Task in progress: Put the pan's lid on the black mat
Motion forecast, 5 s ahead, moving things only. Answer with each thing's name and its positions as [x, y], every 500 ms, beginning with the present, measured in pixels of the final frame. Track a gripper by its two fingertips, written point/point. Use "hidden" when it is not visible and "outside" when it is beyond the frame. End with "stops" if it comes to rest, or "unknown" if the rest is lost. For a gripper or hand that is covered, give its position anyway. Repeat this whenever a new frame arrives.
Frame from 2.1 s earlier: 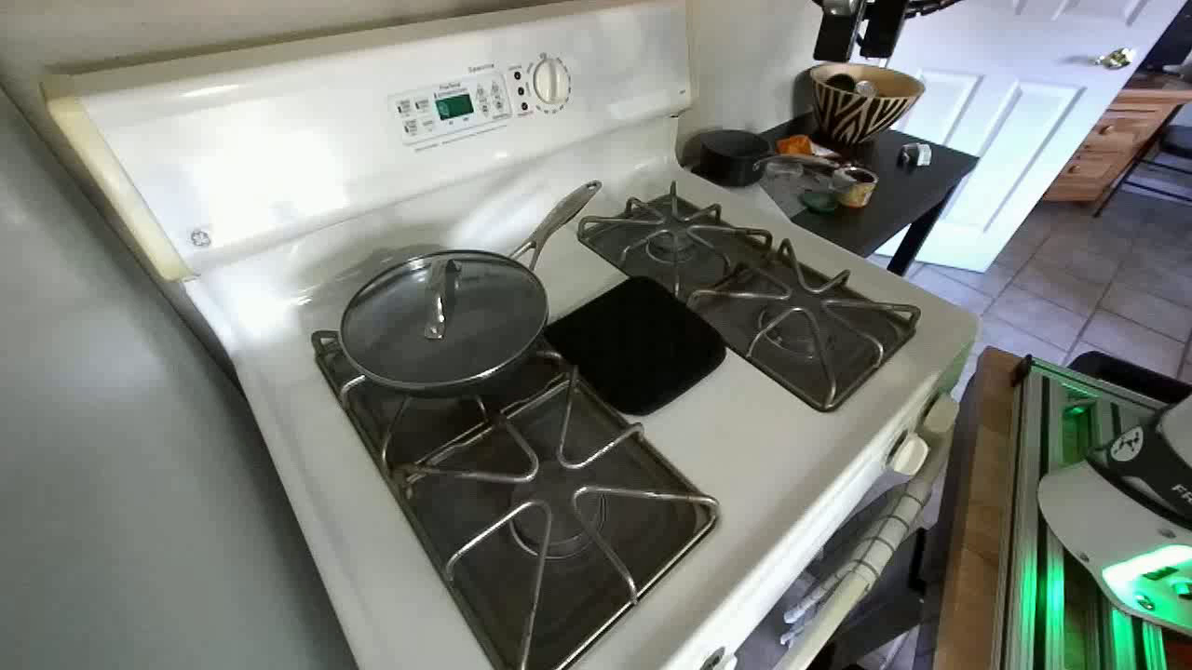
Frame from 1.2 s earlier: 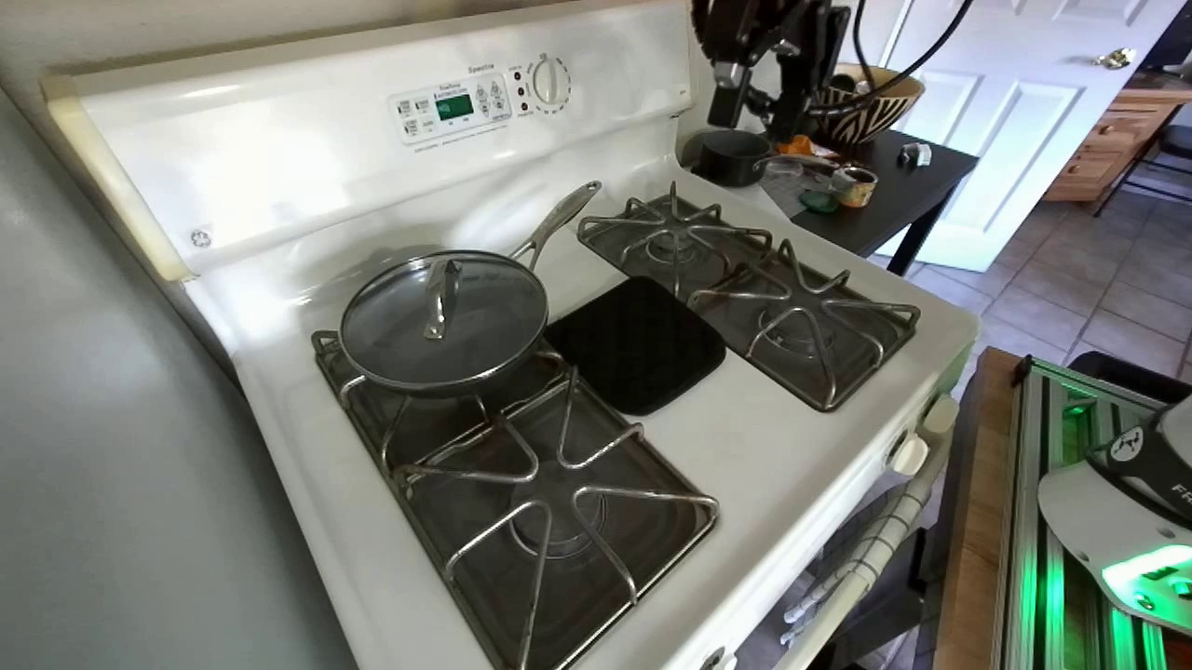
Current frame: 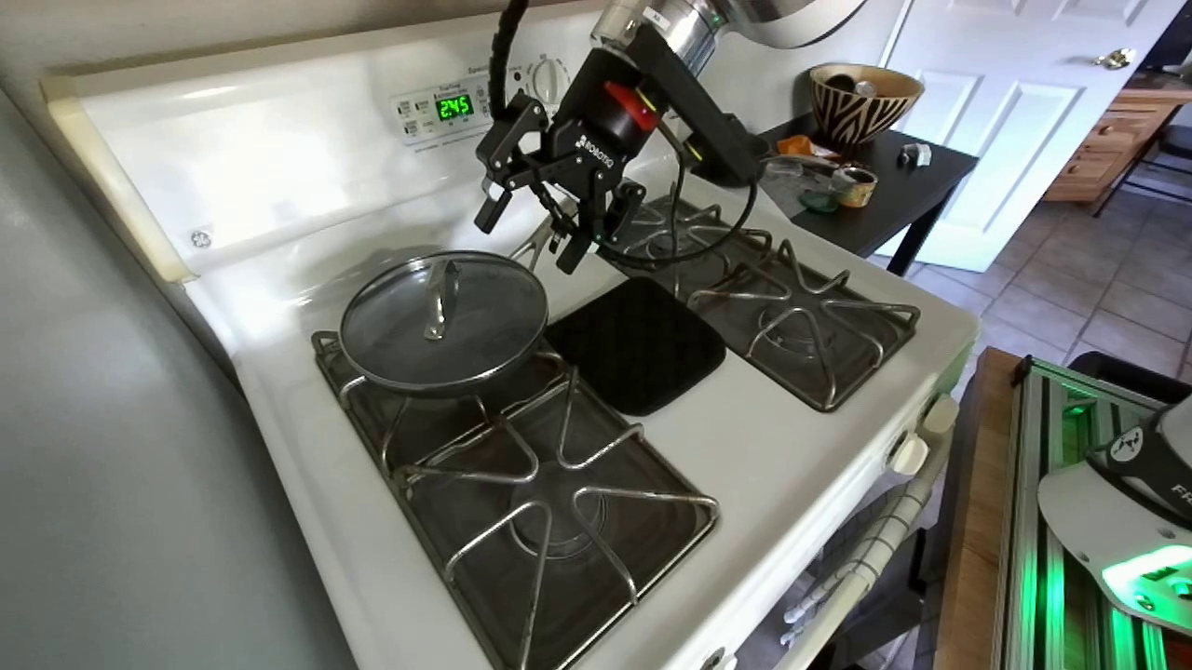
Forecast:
gripper: [562, 271]/[487, 235] [557, 268]/[483, 232] [521, 259]/[443, 220] [494, 274]/[415, 237] [465, 278]/[388, 239] [459, 286]/[383, 250] [453, 289]/[378, 253] [440, 291]/[382, 266] [437, 292]/[371, 264] [419, 292]/[401, 286] [416, 291]/[402, 287]

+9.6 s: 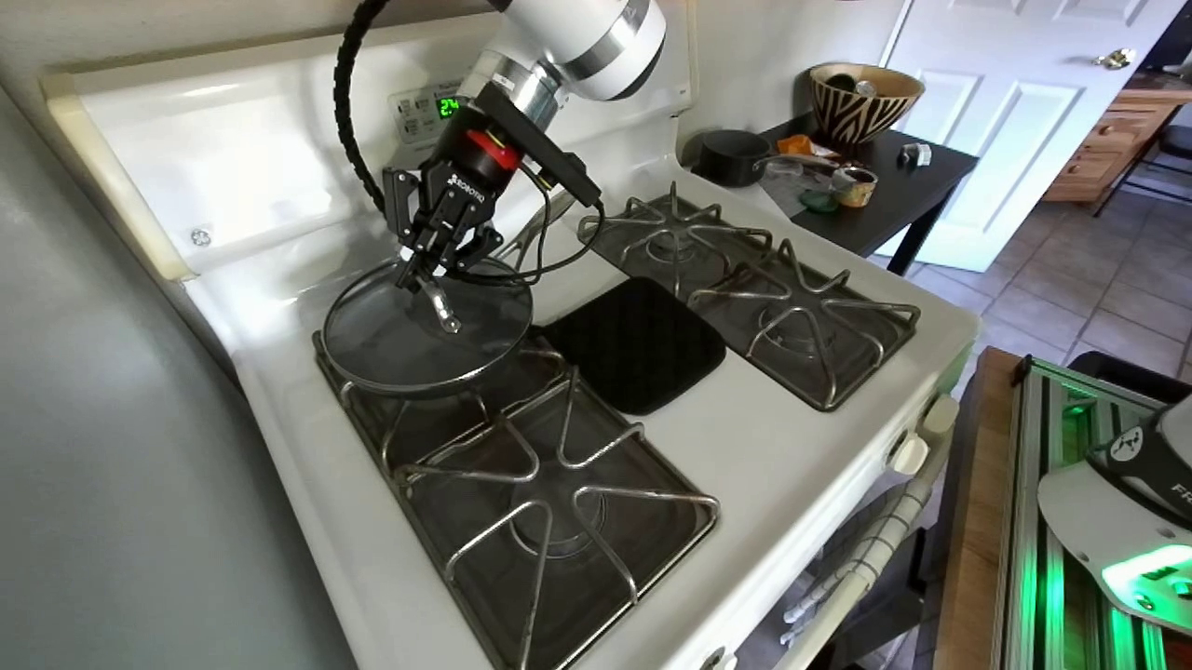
glass lid with metal handle: [426, 324] [426, 323] [426, 321] [427, 314] [431, 305] [448, 300] [466, 305] [474, 309] [489, 305] [517, 300] [554, 303]
gripper: [409, 293]/[406, 292] [409, 294]/[406, 292] [409, 292]/[405, 290] [408, 285]/[405, 284] [411, 272]/[407, 271] [429, 266]/[426, 265] [451, 275]/[448, 274] [456, 281]/[453, 280] [473, 278]/[469, 277] [500, 268]/[497, 267] [541, 275]/[539, 273]

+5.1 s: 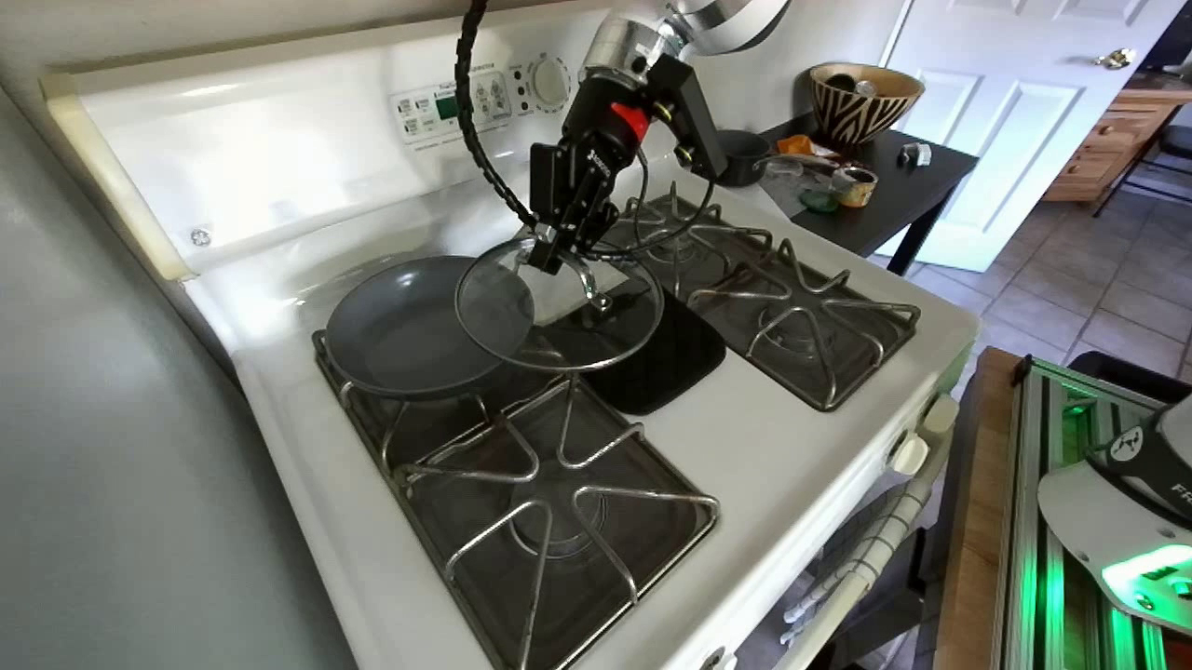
glass lid with metal handle: [559, 303] [597, 312] [613, 311] [634, 316] [642, 319] [650, 321] [649, 326] [644, 329] stops
gripper: [547, 275]/[545, 274] [587, 287]/[586, 285] [604, 284]/[602, 282] [623, 289]/[622, 288] [641, 294]/[639, 293] [642, 294]/[640, 292] [640, 302]/[639, 301] [636, 305]/[634, 304] stops

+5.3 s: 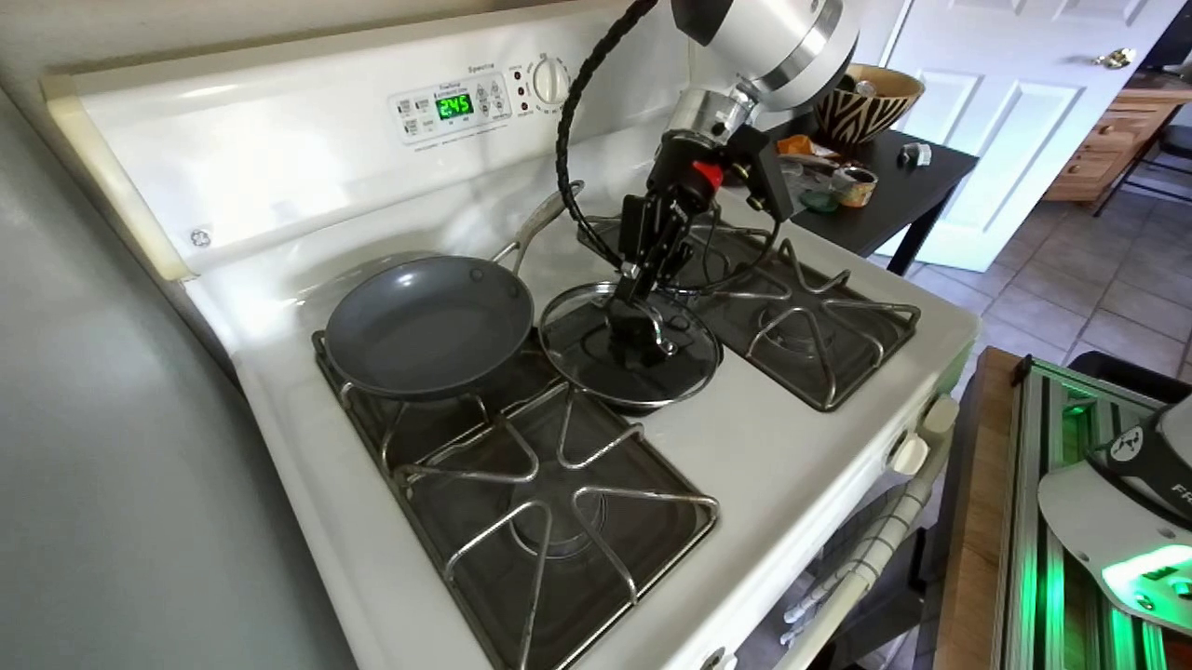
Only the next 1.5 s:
gripper: [633, 309]/[628, 305] [637, 300]/[610, 282] [657, 259]/[627, 242] [681, 186]/[660, 185]

